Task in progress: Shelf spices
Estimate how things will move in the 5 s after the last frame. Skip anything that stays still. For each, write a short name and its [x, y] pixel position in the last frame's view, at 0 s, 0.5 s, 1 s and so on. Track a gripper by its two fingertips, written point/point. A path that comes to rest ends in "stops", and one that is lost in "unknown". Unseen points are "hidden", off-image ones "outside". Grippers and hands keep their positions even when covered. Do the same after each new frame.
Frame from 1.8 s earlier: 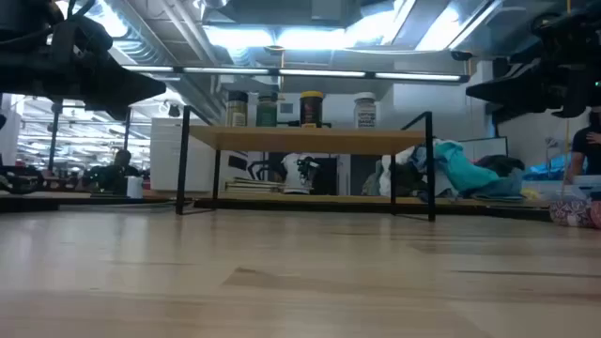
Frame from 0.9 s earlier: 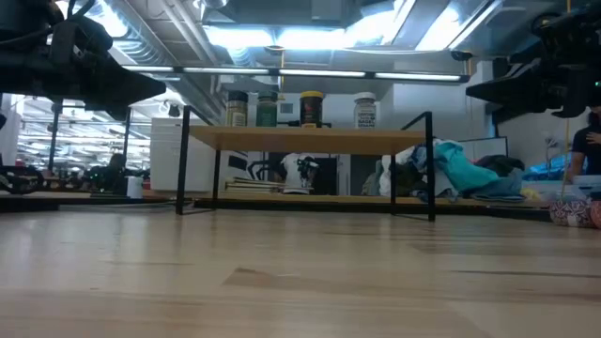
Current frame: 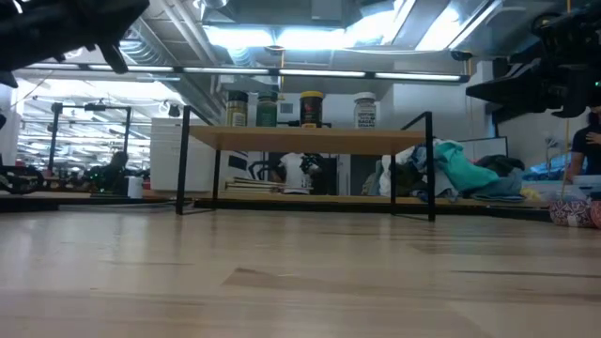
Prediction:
robot's left gripper: [149, 1]/[149, 1] [149, 3]/[149, 3] outside outside [236, 35]/[246, 41] [254, 13]/[265, 20] [241, 5]/[252, 13] outside/[228, 0] [224, 37]/[229, 42] [234, 62]/[237, 69] [238, 56]/[242, 61]
robot's right gripper: [466, 94]/[465, 94] [466, 94]/[465, 94] [466, 94]/[465, 94] [466, 94]/[465, 94] [466, 94]/[465, 94] [466, 94]/[465, 94] [466, 94]/[465, 94] [465, 93]/[465, 93] outside outside outside

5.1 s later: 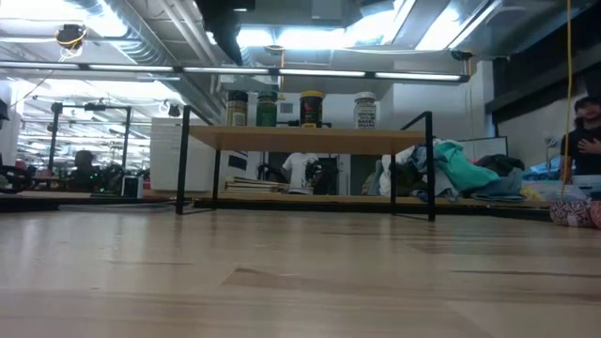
spice jar with black cap: [238, 111] [238, 111] [238, 111] [238, 111] [238, 111] [236, 111] [230, 100] [232, 81] [235, 58] [226, 35] [198, 61]
robot's left gripper: [238, 64]/[241, 67] [240, 82]/[237, 85] [235, 89]/[236, 90] [241, 110]/[242, 111] [239, 111]/[239, 112] [237, 111]/[237, 112] [233, 98]/[232, 97] [237, 72]/[235, 69] [241, 54]/[236, 47] [236, 35]/[227, 23] [216, 43]/[203, 28]

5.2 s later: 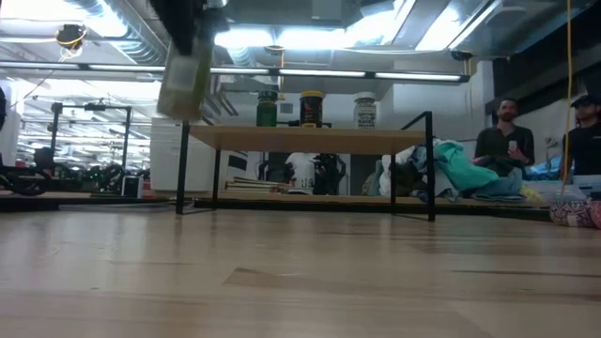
spice jar with black cap: [187, 71] [166, 168] [177, 173] [183, 176] stops
robot's left gripper: [203, 74]/[189, 61] [182, 158]/[170, 155] [191, 168]/[183, 168] [198, 161]/[189, 162] [201, 116]/[195, 108] [229, 9]/outside [232, 17]/[243, 14] [246, 38]/[259, 41] [250, 44]/[265, 40] [256, 50]/[266, 42] [263, 68]/[274, 64]

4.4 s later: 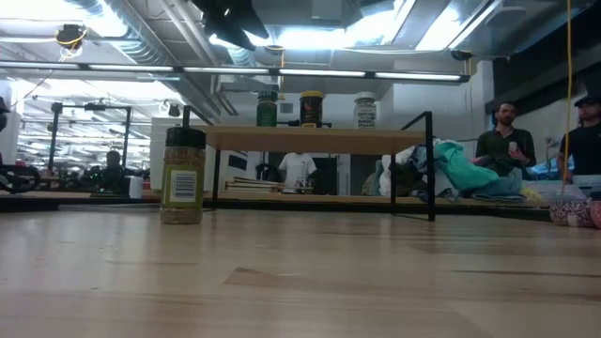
green spice jar: [267, 111] [267, 111] [267, 111] [267, 111] [267, 111] [269, 110] [267, 101] [269, 79] [270, 63] [263, 65] [269, 91]
robot's left gripper: [256, 49]/[267, 40] [261, 66]/[272, 62] [261, 90]/[272, 88] [268, 100]/[280, 95] [270, 109]/[281, 105] [273, 108]/[279, 106] [272, 93]/[277, 90] [279, 65]/[282, 58] [290, 40]/[286, 27] [280, 53]/[270, 37] [291, 75]/[285, 61]

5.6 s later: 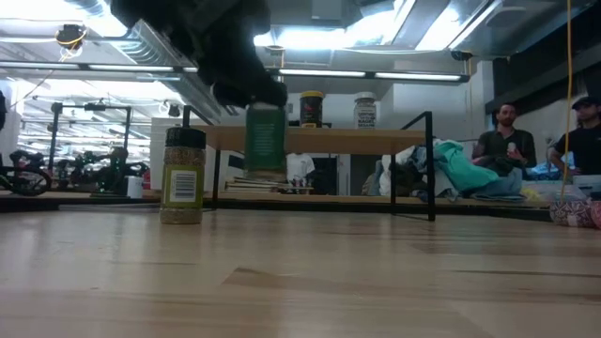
green spice jar: [266, 132] [267, 163] [269, 171] [271, 174] [283, 177] stops
robot's left gripper: [282, 114]/[283, 104] [282, 142]/[285, 136] [284, 154]/[288, 150] [287, 152]/[291, 146] [287, 152]/[292, 144] [289, 111]/[294, 97] [276, 45]/[286, 33] [277, 60]/[294, 56] [293, 101]/[312, 100] [301, 111]/[321, 108] [307, 104]/[323, 99]

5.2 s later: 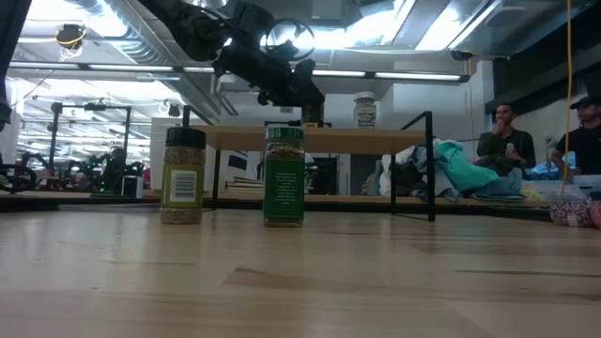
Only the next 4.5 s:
dark spice jar with yellow lid: [313, 112] [323, 91] [333, 70] [347, 59] [375, 84] [402, 109] [411, 146] [405, 169] [403, 171] [408, 166]
robot's left gripper: [309, 104]/[323, 99] [315, 100]/[326, 96] [329, 64]/[338, 59] [348, 27]/[353, 15] [386, 34]/[390, 18] [406, 82]/[415, 73] [409, 124]/[425, 121] [402, 140]/[419, 137] [398, 147]/[416, 144] [403, 138]/[424, 132]

